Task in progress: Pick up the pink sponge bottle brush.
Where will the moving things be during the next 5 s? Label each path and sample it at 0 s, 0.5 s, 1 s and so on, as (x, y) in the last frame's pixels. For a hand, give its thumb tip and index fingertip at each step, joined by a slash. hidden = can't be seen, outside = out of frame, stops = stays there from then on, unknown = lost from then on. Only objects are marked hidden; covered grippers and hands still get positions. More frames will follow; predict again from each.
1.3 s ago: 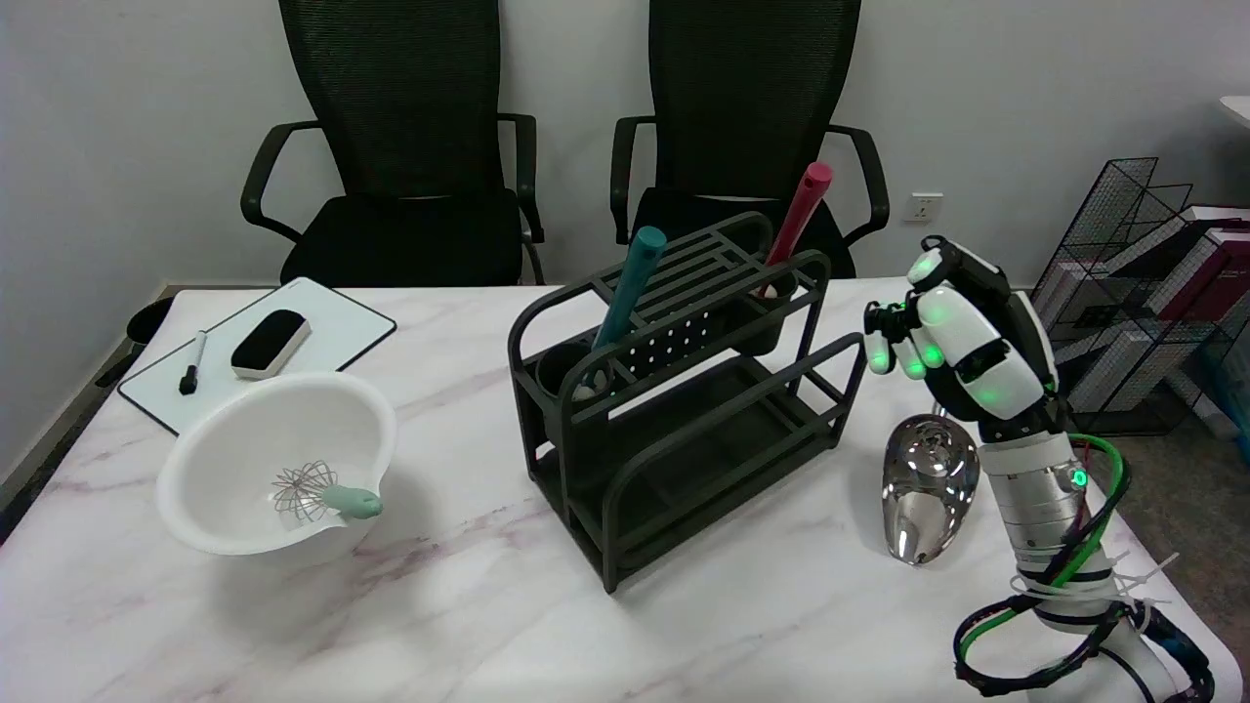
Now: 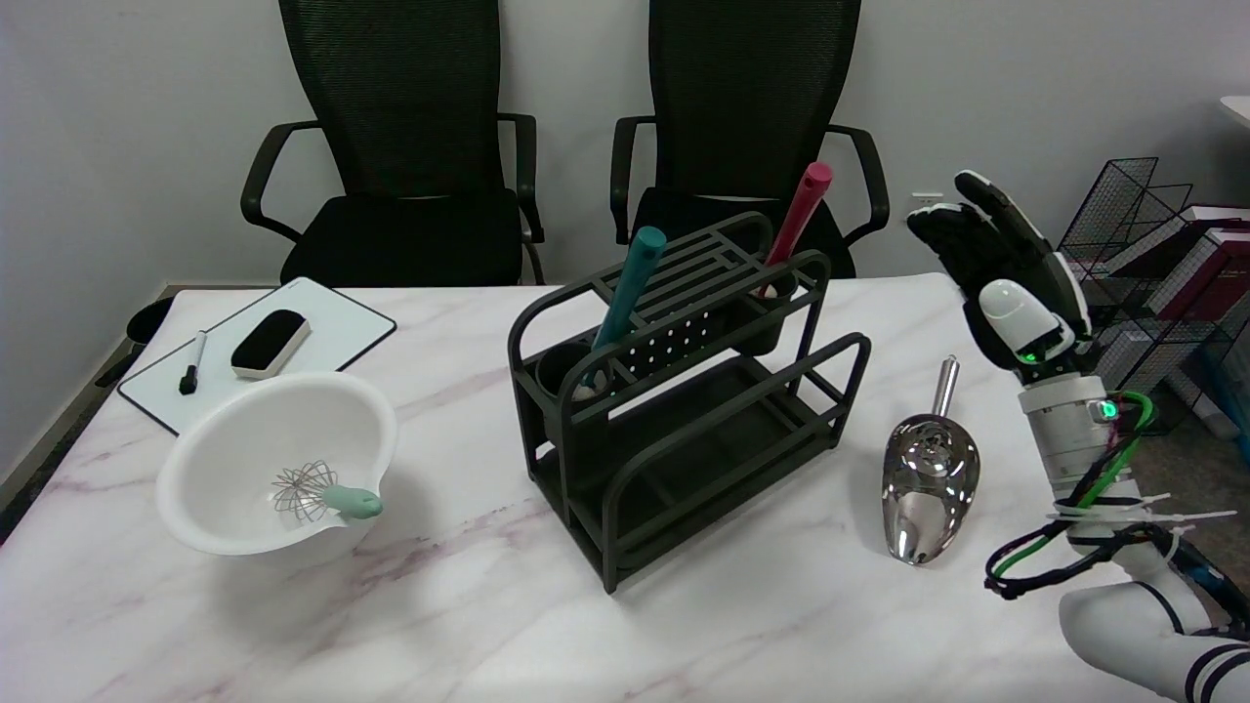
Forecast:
black and white robot hand: (986, 291)/(959, 176) (933, 249)/(919, 149) (884, 221)/(882, 127) (850, 215)/(852, 116) (826, 210)/(830, 111) (818, 214)/(823, 112) (815, 220)/(817, 112) (801, 216)/(789, 112) (788, 217)/(762, 138) (776, 213)/(752, 153) (766, 198)/(749, 164)

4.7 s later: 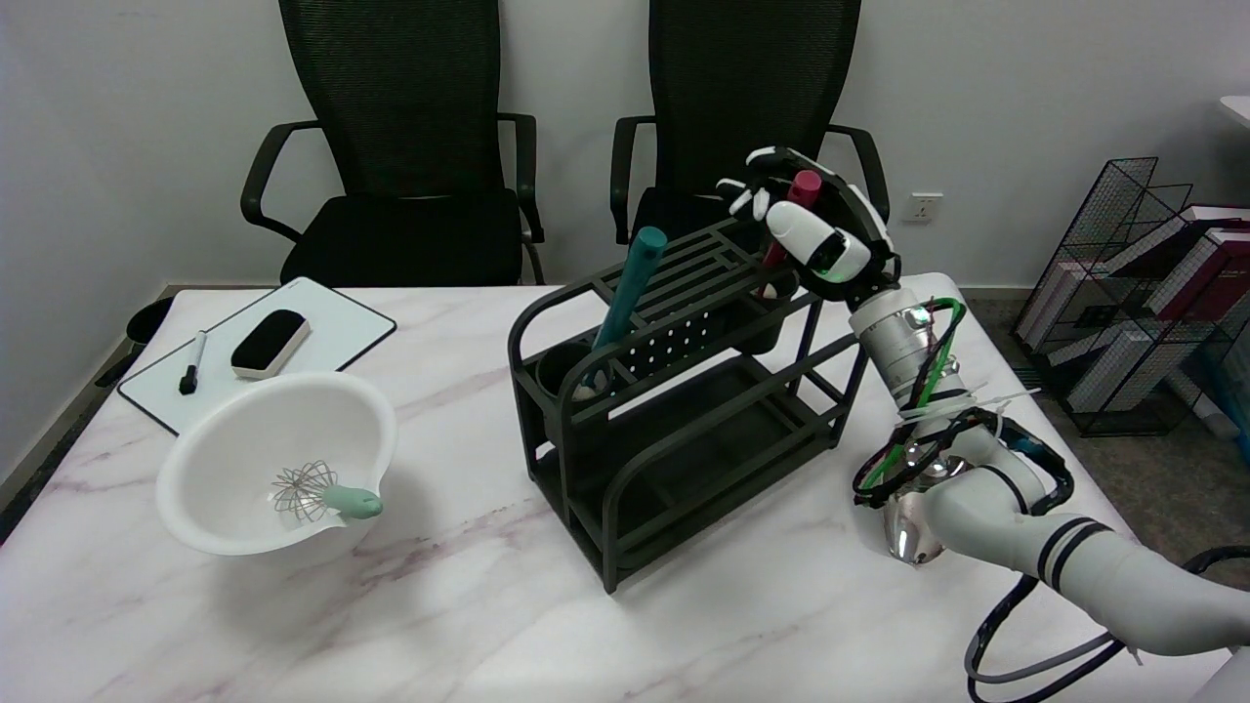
pink sponge bottle brush: (774, 256) (775, 258) (771, 256) (767, 249) (769, 232) (762, 213) (758, 191) (772, 168) (803, 123) (859, 166) (919, 232)
black and white robot hand: (771, 211)/(748, 158) (762, 189)/(750, 168) (762, 164)/(760, 180) (754, 153)/(755, 175) (758, 128)/(760, 157) (743, 100)/(748, 130) (728, 70)/(740, 100) (733, 44)/(746, 73) (791, 8)/(795, 14) (859, 54)/(859, 64) (927, 121)/(924, 143)

